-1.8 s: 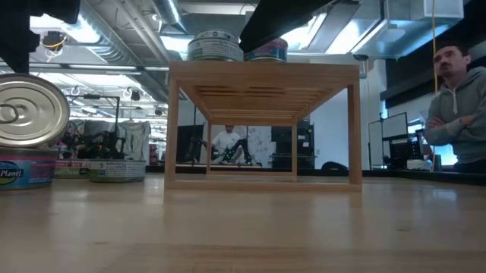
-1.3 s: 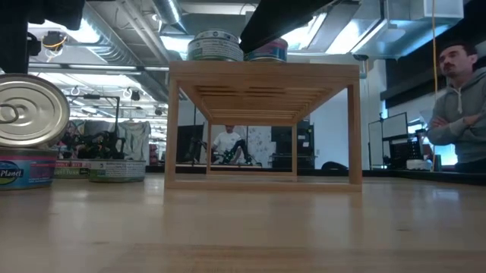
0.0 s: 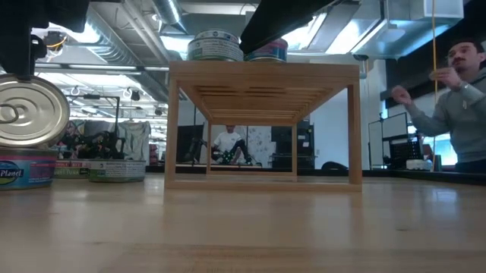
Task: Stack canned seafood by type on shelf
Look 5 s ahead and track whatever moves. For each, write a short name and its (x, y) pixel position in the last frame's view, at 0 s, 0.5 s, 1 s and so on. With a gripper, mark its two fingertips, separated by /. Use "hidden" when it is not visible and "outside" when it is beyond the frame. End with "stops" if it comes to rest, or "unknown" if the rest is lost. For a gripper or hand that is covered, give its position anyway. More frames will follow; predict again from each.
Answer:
robot's left gripper: (25, 91)/(19, 75) (25, 91)/(20, 74) (23, 97)/(18, 83) (25, 99)/(19, 86) (19, 115)/(7, 108) (19, 114)/(8, 109) (45, 70)/(38, 50) outside outside outside outside
robot's right gripper: (245, 43)/(243, 49) (245, 43)/(243, 49) (245, 43)/(243, 49) (246, 42)/(244, 50) (247, 41)/(244, 49) outside/(269, 13) outside outside outside outside outside

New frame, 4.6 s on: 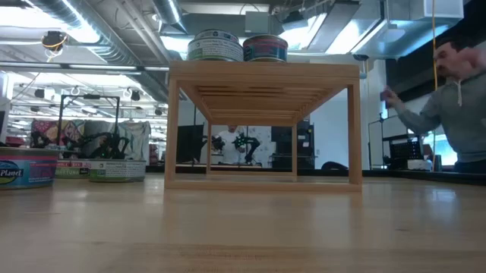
blue and pink salmon can: hidden hidden hidden hidden hidden (307, 4) (295, 12) (295, 35) (292, 35) (289, 39) (297, 39)
robot's left gripper: outside outside outside outside outside outside outside outside outside (293, 15)/(308, 2) (291, 23)/(306, 12)
robot's right gripper: outside outside outside outside outside outside outside/(296, 19) (296, 16)/(299, 43) (292, 21)/(297, 48) (289, 25)/(296, 58) (298, 26)/(304, 58)

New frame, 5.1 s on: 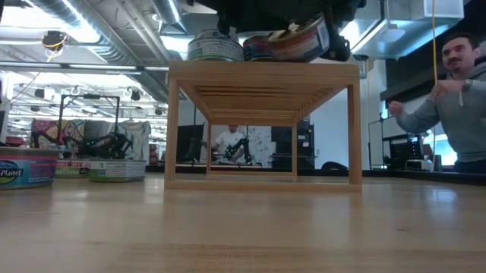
blue and pink salmon can: (298, 39) (310, 44) (311, 43) (310, 42) (308, 37) (298, 28) (294, 16) (297, 7) (293, 2) (286, 0) (284, 4)
robot's left gripper: (290, 27)/(305, 16) (290, 29)/(304, 19) (291, 23)/(306, 13) (286, 22)/(302, 13) (287, 21)/(302, 12) (278, 8)/outside (275, 15)/outside (270, 1)/outside (264, 13)/outside (267, 9)/outside (268, 5)/outside
robot's right gripper: (296, 23)/(302, 55) (312, 40)/(319, 67) (314, 42)/(318, 68) (308, 33)/(313, 62) (308, 33)/(312, 60) (297, 15)/(300, 40) (287, 2)/(289, 29) outside/(289, 15) outside/(286, 5) outside outside/(271, 4)

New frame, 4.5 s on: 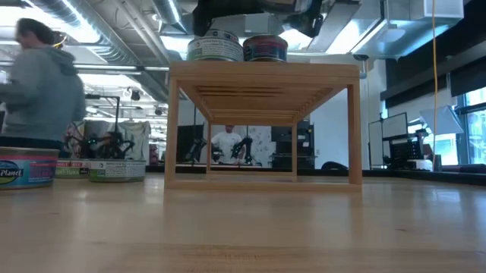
blue and pink salmon can: (286, 0) (284, 4) (282, 9) (280, 12) (281, 11) (277, 12) (274, 16) (275, 20) stops
green and white tuna can: (216, 52) (216, 52) (216, 52) (216, 52) (215, 52) (210, 48) (207, 46) (205, 48) stops
robot's left gripper: (267, 9)/outside (268, 5)/outside (264, 17)/outside (264, 29)/(275, 1) (263, 33)/(274, 6) (258, 27)/outside (258, 26)/outside (259, 33)/(272, 8) stops
robot's right gripper: outside outside/(271, 4) outside/(295, 39) (308, 5)/(302, 37) (303, 4)/(297, 30) outside/(318, 17) outside/(322, 16) outside/(309, 5) (284, 6)/(283, 21) (296, 4)/(293, 19) (297, 3)/(293, 19)

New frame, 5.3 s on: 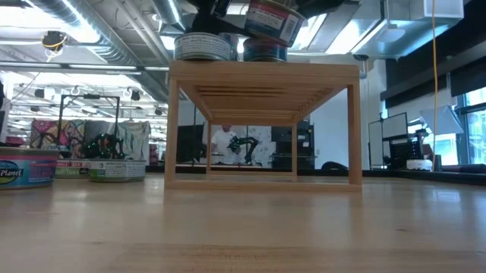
blue and pink salmon can: (276, 23) (274, 25) (273, 27) (272, 29) (271, 29) (271, 30) (271, 34) (272, 35) (271, 34) (270, 32) (261, 30)
robot's left gripper: (258, 34)/(271, 8) (257, 36)/(270, 10) (257, 36)/(270, 11) (256, 40)/(270, 15) (257, 38)/(270, 13) (256, 40)/(269, 15) (258, 50)/(277, 15) (262, 45)/(279, 9) (262, 44)/(279, 7) (261, 40)/(278, 3) (260, 36)/outside
robot's right gripper: (296, 3)/(293, 19) (288, 11)/(286, 16) (285, 4)/(286, 3) outside (279, 8)/(275, 8) (277, 10)/(274, 9) (277, 10)/(274, 9) (277, 10)/(274, 9) (277, 10)/(274, 10) (272, 29)/(271, 24) (272, 29)/(271, 24)

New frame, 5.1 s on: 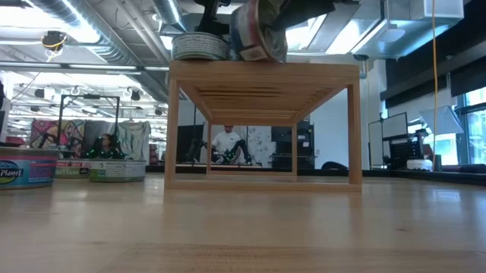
blue and pink salmon can: (259, 30) (247, 164) (218, 170) (189, 176) (183, 177) stops
robot's left gripper: (260, 35)/outside (260, 35)/outside (258, 25)/outside outside outside (156, 22)/outside (153, 40)/(143, 1) (98, 101)/(113, 64) (124, 129)/(154, 107) (116, 170)/(151, 146) (127, 173)/(155, 154)
robot's right gripper: (272, 29)/(271, 24) (270, 28)/(271, 23) (276, 27)/(274, 23) (287, 7)/(285, 12) outside outside outside (325, 36)/(313, 60) (305, 109)/(292, 126) (366, 112)/(332, 129) (451, 133)/(413, 160)

